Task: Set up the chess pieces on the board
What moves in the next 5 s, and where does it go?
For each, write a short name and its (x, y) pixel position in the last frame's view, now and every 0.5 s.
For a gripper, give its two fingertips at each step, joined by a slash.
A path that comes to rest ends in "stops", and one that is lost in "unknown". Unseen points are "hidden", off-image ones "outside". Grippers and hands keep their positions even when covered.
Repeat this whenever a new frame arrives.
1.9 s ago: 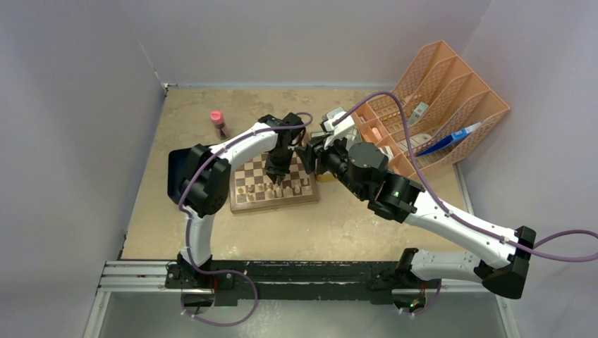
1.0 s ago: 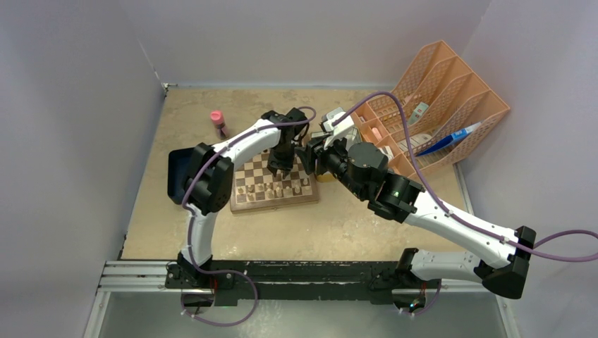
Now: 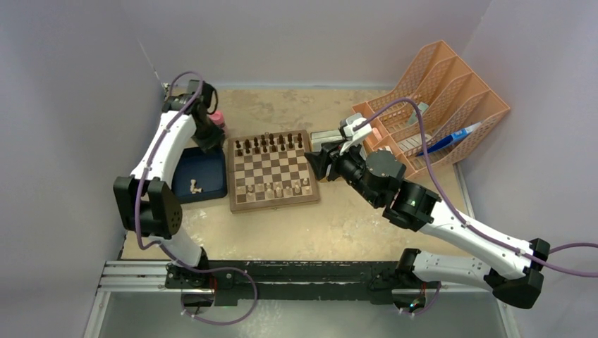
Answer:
tall light chess piece: (192, 186) (192, 186) (192, 186) (193, 184) (196, 178) (198, 173) (207, 168) (230, 169) (251, 172) (252, 175) (253, 178)
robot's left gripper: (215, 152)/(221, 147) (185, 175)/(190, 170) (188, 183)/(197, 180) (190, 184)/(197, 182) (191, 180)/(195, 179) (194, 172)/(198, 170) (205, 163)/(209, 160) (230, 164)/(232, 161) (253, 165)/(254, 161) (255, 169)/(255, 165) (255, 172)/(255, 167)
robot's right gripper: (306, 152)/(321, 144) (303, 150)/(318, 141) (299, 152)/(314, 143) (296, 152)/(311, 143) (295, 153)/(310, 143) (294, 155)/(310, 145) (290, 145)/(306, 134) (283, 159)/(294, 143) (260, 180)/(264, 162) (251, 191)/(252, 179) (251, 183)/(253, 173)

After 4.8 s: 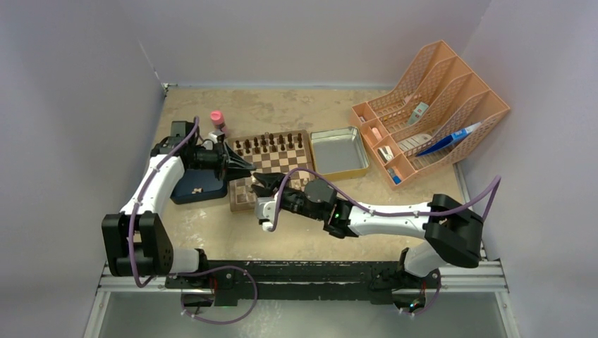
robot's left gripper: (255, 171)/(256, 167) (255, 173)/(255, 168) (255, 174)/(256, 169) (255, 174)/(256, 169) (245, 165)/(252, 149) (219, 159)/(235, 143) (206, 148)/(226, 134) (205, 146)/(225, 132) (212, 149)/(231, 133) stops
robot's right gripper: (251, 185)/(252, 174) (251, 182)/(253, 172) (251, 180)/(252, 173) (250, 180)/(251, 176) (249, 183)/(250, 179) (252, 181)/(255, 178) (254, 186)/(257, 185) (257, 183)/(260, 182) (258, 190)/(261, 189) stops

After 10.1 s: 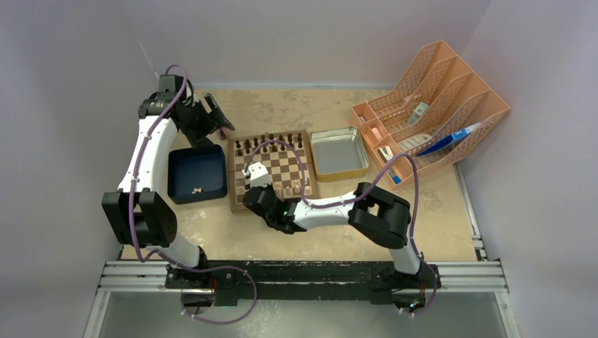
light chess pawn: (197, 190) (197, 190) (197, 190) (197, 190) (197, 190) (197, 190) (197, 190) (191, 180) (186, 174) (187, 170) (207, 158)
robot's left gripper: (215, 142)/(233, 127) (217, 142)/(235, 127) (219, 146)/(236, 131) (214, 155)/(231, 141) (191, 175)/(202, 162) (190, 189)/(199, 177) (197, 192)/(205, 182) (198, 184)/(200, 182) (189, 174)/(190, 172) (191, 172)/(192, 170) (207, 160)/(209, 158)
robot's right gripper: (255, 194)/(261, 191) (255, 193)/(261, 190) (252, 184)/(260, 181) (255, 169)/(265, 164) (280, 163)/(290, 158) (284, 164)/(294, 159) (283, 166)/(293, 161) (283, 166)/(292, 161) (282, 166)/(292, 160) (280, 167)/(289, 162) (269, 134)/(278, 132)

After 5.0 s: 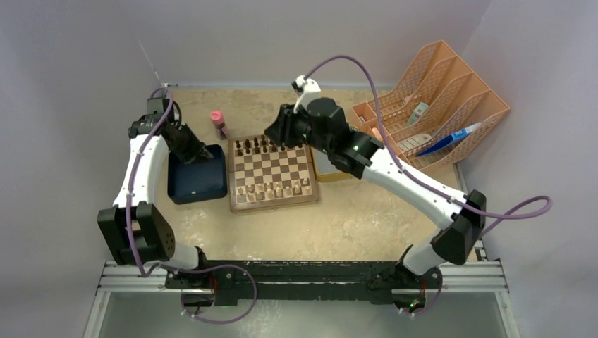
light chess pawn: (209, 157) (241, 148) (261, 145) (266, 149) (269, 151) (270, 151) (272, 150) (277, 152) (283, 165) (283, 172) hidden
robot's left gripper: (209, 158)/(211, 156) (241, 139)/(243, 138) (262, 142)/(263, 144) (269, 153)/(269, 156) (270, 153)/(270, 156) (271, 152)/(271, 155) (268, 147)/(271, 155) (253, 142)/(265, 146) (223, 145)/(241, 136) (223, 159)/(239, 145) (222, 163)/(238, 149)
robot's right gripper: (266, 130)/(275, 128) (268, 109)/(276, 110) (285, 118)/(291, 120) (273, 133)/(278, 135) (266, 145)/(269, 146) (268, 147)/(269, 147) (272, 145)/(273, 145) (282, 144)/(283, 143) (281, 162)/(282, 162) (284, 164)/(285, 163) (281, 175)/(282, 174)

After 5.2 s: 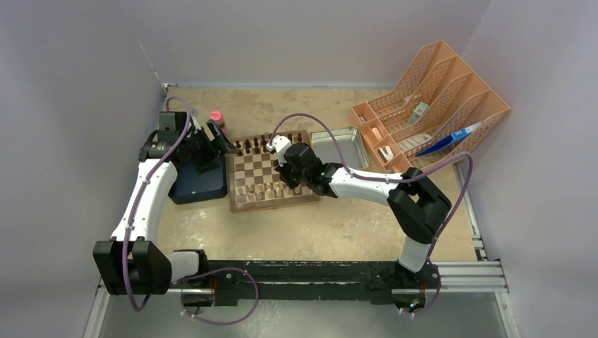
robot's left gripper: (220, 164)/(237, 150) (219, 164)/(237, 150) (219, 164)/(237, 150) (219, 164)/(236, 150) (218, 164)/(236, 151) (216, 163)/(234, 149) (203, 167)/(213, 153) (201, 185)/(205, 174) (192, 197)/(194, 186) (197, 202)/(197, 198) (180, 197)/(181, 196)
robot's right gripper: (282, 176)/(283, 175) (285, 178)/(286, 176) (284, 178)/(287, 176) (284, 179)/(287, 177) (283, 180)/(286, 178) (278, 173)/(282, 169) (272, 159)/(279, 154) (275, 138)/(282, 135) (275, 140)/(282, 136) (273, 144)/(279, 140) (269, 143)/(275, 139)

